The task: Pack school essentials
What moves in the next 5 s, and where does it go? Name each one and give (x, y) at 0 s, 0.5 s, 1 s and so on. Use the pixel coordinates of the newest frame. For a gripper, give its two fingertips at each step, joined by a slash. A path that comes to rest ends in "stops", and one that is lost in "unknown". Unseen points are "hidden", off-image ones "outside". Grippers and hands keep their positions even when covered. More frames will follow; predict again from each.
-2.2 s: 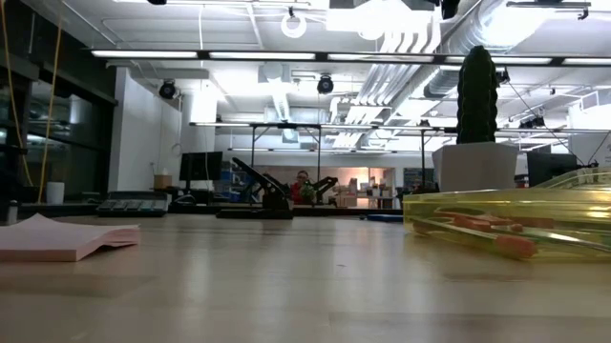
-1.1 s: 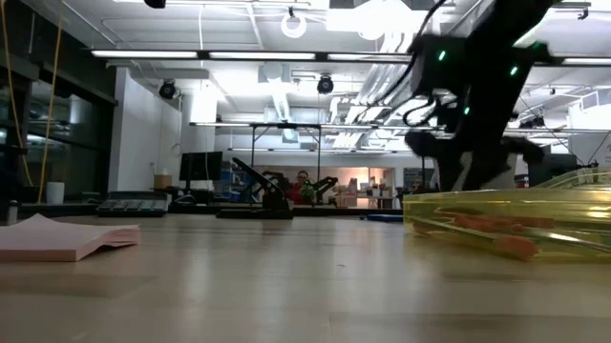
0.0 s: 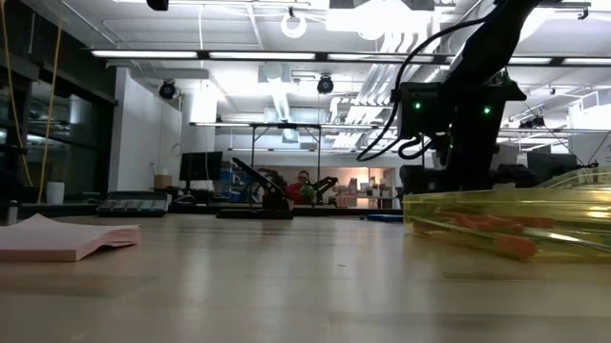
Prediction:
robot's right gripper: (456, 225)/(457, 225) (382, 125)/(382, 125) outside outside outside outside (507, 165)/(507, 165) (476, 208)/(476, 208) (468, 201)/(479, 213) outside/(388, 33) outside

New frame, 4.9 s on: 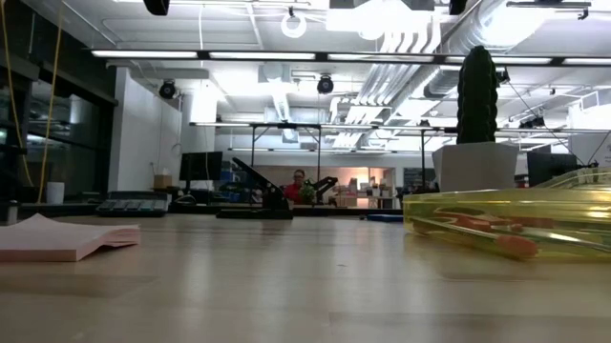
pink sticky note pad: (63, 238) (63, 238) (63, 239) (64, 241) (65, 242) (76, 215) (200, 58) (232, 31) (268, 9) (302, 18) (305, 19)
robot's left gripper: outside outside (101, 122)/(69, 96) (76, 204)/(34, 191) (72, 215)/(42, 211) (89, 158)/(88, 158) (180, 31)/(180, 31) outside outside (282, 7)/(282, 7) (288, 6)/(288, 6)
robot's right gripper: outside outside outside outside outside outside outside outside (359, 5)/(364, 32) (309, 14)/(319, 37) (307, 14)/(311, 24)

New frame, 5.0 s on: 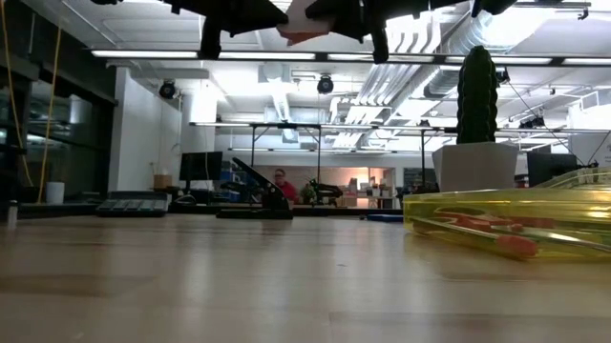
pink sticky note pad: (305, 19) (345, 16) (386, 13) (429, 27) (482, 108) (535, 189) (528, 204) (528, 210) (531, 210) (526, 211) (529, 228)
robot's left gripper: (288, 6)/(288, 6) (262, 11)/outside outside outside stops
robot's right gripper: (307, 14)/(311, 24) (337, 33)/(337, 34) (412, 19)/(412, 19) (416, 7)/(416, 7) (508, 114)/(508, 114) (534, 185)/(534, 185) (515, 196)/(516, 198) (519, 176)/(533, 204) (548, 169)/(570, 208) (542, 159)/(565, 194) (541, 138)/(561, 165)

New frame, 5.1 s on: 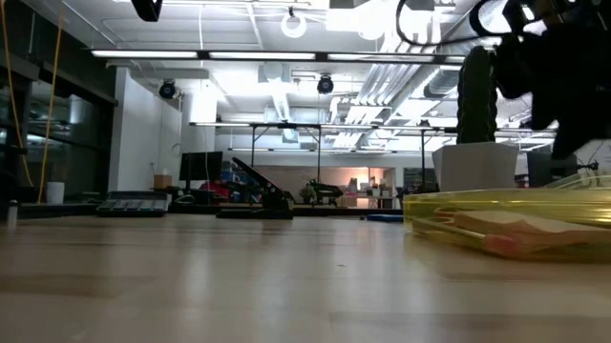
robot's right gripper: (538, 132)/(557, 157) outside/(413, 10) outside outside outside (345, 22)/(354, 38) (348, 143)/(362, 144) (361, 189)/(377, 189) (370, 206)/(386, 205) (381, 220)/(397, 219) (387, 220)/(388, 220)

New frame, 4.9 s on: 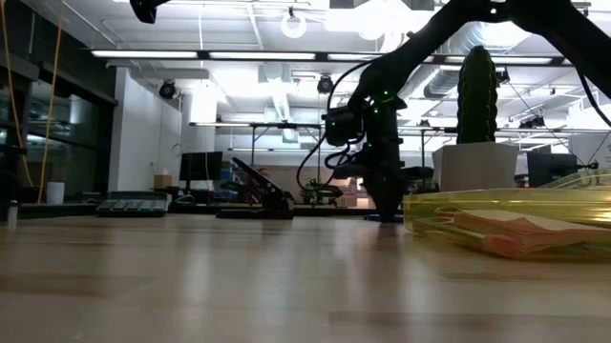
blue-handled scissors: (392, 218) (379, 181) (359, 89) (357, 38) (362, 12) (535, 124) (539, 171) (550, 184) (539, 212) stops
robot's right gripper: (387, 220)/(390, 220) (376, 200)/(377, 200) (355, 105)/(355, 106) (360, 14)/(360, 14) outside (554, 95)/(554, 95) (552, 147)/(552, 147) (549, 168)/(550, 168) (522, 161)/(542, 172) (458, 12)/(468, 47) outside

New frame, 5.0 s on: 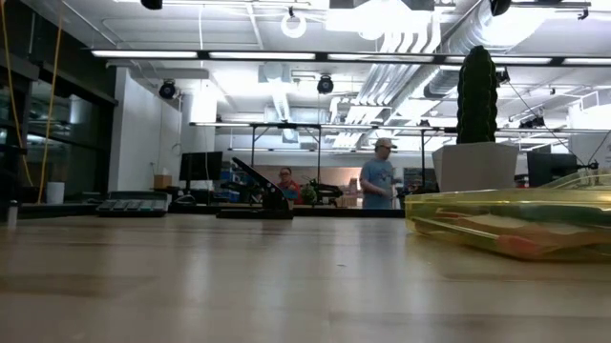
robot's left gripper: outside outside outside outside (151, 26)/(151, 26) (156, 58)/(156, 58) stops
robot's right gripper: outside outside outside outside outside outside outside outside (498, 18)/(498, 18) (487, 53)/(487, 53) (482, 83)/(482, 83)

